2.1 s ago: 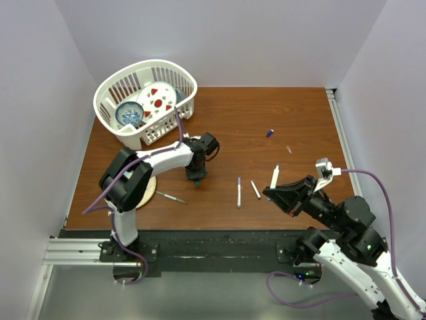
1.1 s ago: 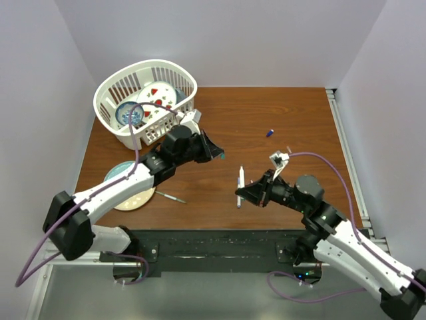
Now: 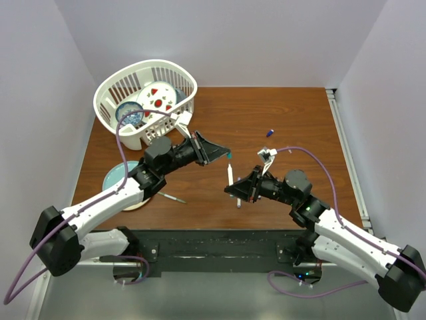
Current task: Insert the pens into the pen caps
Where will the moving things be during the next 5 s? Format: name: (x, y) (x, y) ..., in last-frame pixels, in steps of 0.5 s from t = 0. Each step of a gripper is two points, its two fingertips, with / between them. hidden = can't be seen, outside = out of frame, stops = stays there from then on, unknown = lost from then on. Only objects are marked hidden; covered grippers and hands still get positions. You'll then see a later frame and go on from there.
teal pen cap: (229, 155) (228, 157) (230, 162) (232, 162) (232, 164) (231, 169) hidden (231, 172) (231, 172) (226, 170) (220, 172)
robot's left gripper: (229, 150)/(229, 150) (228, 152)/(228, 152) (229, 155)/(229, 155) (231, 161)/(231, 161) (222, 163)/(234, 168) (229, 157)/(238, 168) (234, 160)/(239, 169) (235, 161)/(239, 168) (238, 164)/(239, 164) (233, 166)/(233, 166) (228, 168)/(228, 169)

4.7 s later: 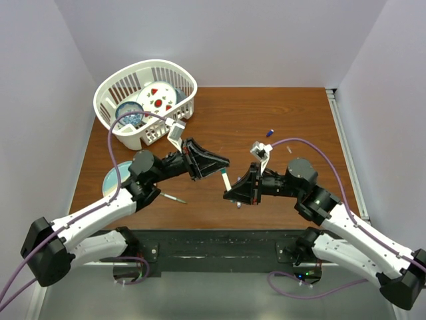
white pen with teal end: (228, 186) (226, 189) (226, 190) (226, 191) (226, 194) (231, 197) (227, 201) (226, 196) (231, 197) stops
teal pen cap: (223, 170) (219, 173) (220, 175) (220, 178) (218, 180) (226, 184) (226, 186) (227, 182) (233, 183) stops
robot's left gripper: (230, 165)/(230, 166) (226, 169)/(226, 170) (228, 171)/(228, 172) (228, 175)/(228, 176) (226, 177)/(226, 178) (233, 179)/(233, 179) (234, 175)/(235, 175) (230, 178)/(231, 178) (225, 179)/(232, 178) (203, 152)/(220, 153) (159, 148)/(175, 142)
robot's right gripper: (224, 193)/(224, 191) (223, 195)/(224, 194) (223, 196)/(224, 194) (223, 197)/(224, 196) (223, 199)/(223, 197) (227, 205)/(227, 203) (246, 217)/(250, 201) (249, 214)/(257, 199) (250, 211)/(258, 198) (248, 205)/(259, 196) (246, 203)/(257, 195)

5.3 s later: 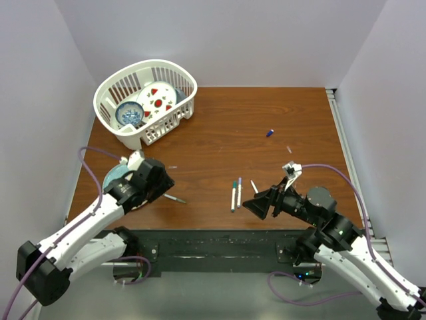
slim grey-green pen: (171, 197) (171, 197) (171, 197) (171, 196) (186, 178) (202, 169) (210, 173) (215, 177) (215, 178) (211, 179) (207, 177)
robot's left gripper: (160, 191)/(172, 182) (165, 198)/(174, 189) (168, 199)/(177, 190) (172, 198)/(173, 197) (186, 184)/(186, 184) (202, 170)/(202, 170) (210, 177)/(210, 177) (215, 180)/(215, 180) (215, 180)/(215, 181) (215, 179)/(216, 182) (214, 179)/(214, 179)
robot's right gripper: (243, 203)/(254, 195) (243, 202)/(254, 195) (244, 203)/(254, 195) (244, 203)/(255, 195) (241, 196)/(252, 192) (240, 155)/(259, 157) (230, 155)/(240, 150) (214, 172)/(217, 166) (214, 167)/(214, 167) (210, 169)/(210, 169) (208, 174)/(212, 168)

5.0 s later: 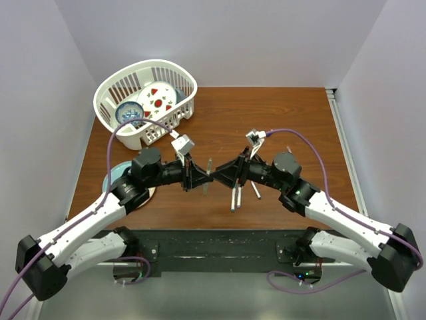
slim grey-green pen: (207, 177) (190, 169) (188, 170) (188, 170) (188, 170) (188, 170) (186, 170) (185, 170) (193, 173) (201, 179) (209, 182)
translucent pinkish pen cap: (289, 149) hidden hidden (289, 149) (289, 149) (288, 149) (287, 151) (284, 153) (270, 156) (246, 154) (225, 149)
robot's left gripper: (212, 177)/(212, 177) (194, 169)/(194, 169) (192, 170)/(192, 170) (192, 170)/(192, 170) (192, 170)/(192, 170) (192, 170)/(192, 170) (191, 169)/(191, 169) (188, 168)/(188, 168) (192, 170)/(192, 170) (205, 182)/(205, 182) (216, 185)/(216, 185)
robot's right gripper: (210, 174)/(216, 168) (268, 144)/(279, 152) (289, 145)/(291, 153) (292, 142)/(292, 152) (293, 144)/(293, 154) (292, 145)/(291, 154) (291, 150)/(291, 154) (291, 152)/(291, 153) (282, 153)/(283, 153) (247, 160)/(247, 160) (225, 141)/(225, 141)

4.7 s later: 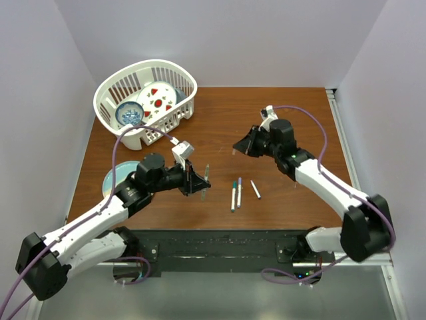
slim grey-green pen: (205, 182) (212, 183) (212, 183) (212, 183) (212, 183) (212, 183) (212, 183) (212, 183) (212, 184) (212, 184) (213, 188)
translucent pinkish pen cap: (234, 151) (219, 147) (215, 155) (215, 159) (214, 161) (213, 160) (213, 159) (214, 158) (215, 161) (215, 164) (216, 172)
robot's left gripper: (210, 184)/(210, 184) (217, 185)/(217, 185) (218, 185)/(218, 185) stops
robot's right gripper: (236, 146)/(236, 146) (220, 141)/(220, 141) (217, 150)/(217, 150) (216, 153)/(216, 153) (215, 155)/(215, 155) (214, 154)/(214, 154) (214, 153)/(214, 153) (214, 151)/(214, 151) (215, 152)/(215, 152) (215, 158)/(215, 158) (217, 167)/(217, 167)

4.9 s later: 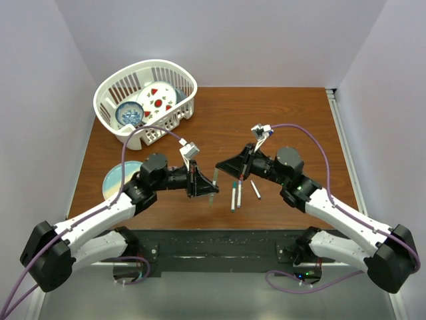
slim grey-green pen: (213, 188) (213, 191) (211, 188) (209, 170) (207, 171) (206, 181) (204, 186) (203, 189) (205, 192) (213, 193) (221, 195)
translucent pinkish pen cap: (216, 171) (217, 176) (215, 172) (210, 153) (210, 153) (212, 163) (212, 167) (212, 170) (213, 172) (217, 175) (221, 178)
robot's left gripper: (218, 188)/(218, 188) (218, 191)/(218, 191) (215, 193)/(215, 193) (216, 181)/(216, 181) (211, 170)/(211, 170) (209, 185)/(209, 185) (209, 190)/(209, 190) (208, 194)/(208, 194) (207, 195)/(207, 195) (206, 177)/(210, 183) (184, 134)/(196, 139)
robot's right gripper: (216, 166)/(216, 166) (217, 172)/(217, 172) (216, 177)/(216, 177) (215, 175)/(218, 174) (207, 160)/(219, 152) (224, 184)/(228, 165) (211, 187)/(205, 174) (206, 188)/(200, 178) (206, 183)/(202, 178) (209, 190)/(209, 189) (217, 204)/(217, 202)

